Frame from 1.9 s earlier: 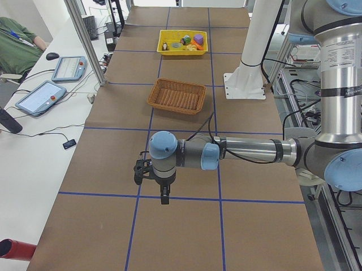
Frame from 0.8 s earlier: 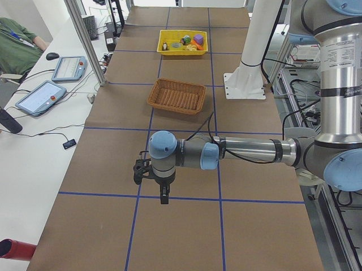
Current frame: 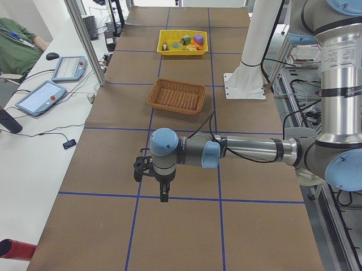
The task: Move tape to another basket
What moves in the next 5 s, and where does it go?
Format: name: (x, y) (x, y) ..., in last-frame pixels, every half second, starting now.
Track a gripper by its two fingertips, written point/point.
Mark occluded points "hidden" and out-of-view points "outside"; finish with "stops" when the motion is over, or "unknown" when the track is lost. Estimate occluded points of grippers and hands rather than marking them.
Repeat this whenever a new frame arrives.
yellow tape roll: (176, 46) (176, 46) (176, 46) (176, 46) (176, 46) (176, 46) (176, 46) (176, 46) (176, 41) (174, 38) (170, 39)
robot's left gripper: (165, 198)/(166, 178) (162, 192)/(164, 172) (155, 186)/(159, 166) (156, 188)/(159, 168) (156, 189)/(159, 169) (156, 188)/(159, 169) (155, 188)/(158, 168) (155, 188)/(158, 168) (154, 188)/(158, 168) (150, 183)/(152, 163) (139, 154)/(140, 136)
robot's right gripper: (178, 7)/(177, 3) (173, 6)/(171, 1) (168, 14)/(164, 10) (171, 33)/(166, 30) (174, 43)/(169, 39) (176, 45)/(171, 42) (176, 46)/(172, 42) (176, 46)/(173, 44) (177, 43)/(176, 42) (173, 37)/(172, 36) (168, 36)/(168, 36)

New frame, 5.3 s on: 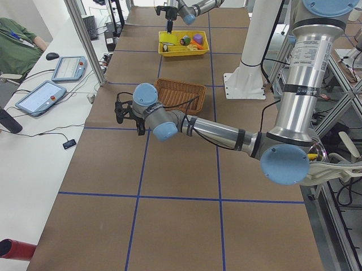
yellow tape roll: (168, 39) (176, 38) (183, 37) (184, 35) (185, 34) (186, 33) (187, 33) (187, 33) (188, 34) (188, 35) hidden
robot's left gripper: (139, 132)/(138, 114) (149, 96)/(143, 80) (160, 72)/(152, 58) (170, 54)/(161, 40) (178, 42)/(168, 30) (183, 39)/(174, 27) (185, 36)/(176, 25) (183, 32)/(179, 27) (182, 32)/(180, 29) (181, 34)/(179, 31) (177, 47)/(176, 44)
robot's right gripper: (170, 40)/(170, 41) (181, 47)/(181, 48) (184, 42)/(185, 44) (186, 39)/(186, 42) (187, 39)/(187, 42) (187, 40)/(187, 42) (187, 40)/(187, 43) (187, 40)/(187, 43) (188, 35)/(188, 45) (182, 30)/(180, 38) (167, 20)/(165, 24)

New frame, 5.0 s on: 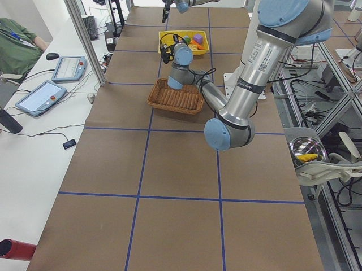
yellow tape roll: hidden (182, 70) (184, 78) (185, 86) (184, 90) (182, 94) stops
robot's left gripper: (177, 47)/(176, 44) (179, 60)/(178, 56) (184, 74)/(184, 71) (185, 85)/(184, 82) (182, 91)/(182, 88) (180, 94)/(180, 88) (166, 97)/(168, 87) (145, 123)/(147, 112) (140, 167)/(142, 150) (137, 185)/(141, 166) (144, 195)/(147, 176)
robot's right gripper: (167, 20)/(165, 24) (157, 14)/(156, 15) (155, 12)/(152, 8) (163, 7)/(160, 2) (168, 4)/outside (169, 3)/outside (172, 2)/outside (173, 2)/outside (174, 2)/outside (175, 2)/outside (176, 2)/outside

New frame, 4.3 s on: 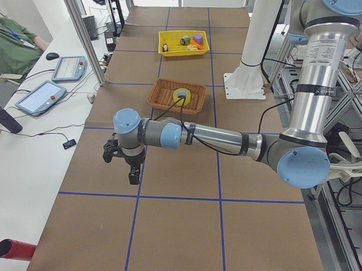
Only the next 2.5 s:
robot's left gripper: (138, 182)/(141, 163) (139, 189)/(143, 170) (148, 199)/(150, 180) (149, 200)/(151, 180) (149, 200)/(151, 180) (152, 201)/(153, 181)

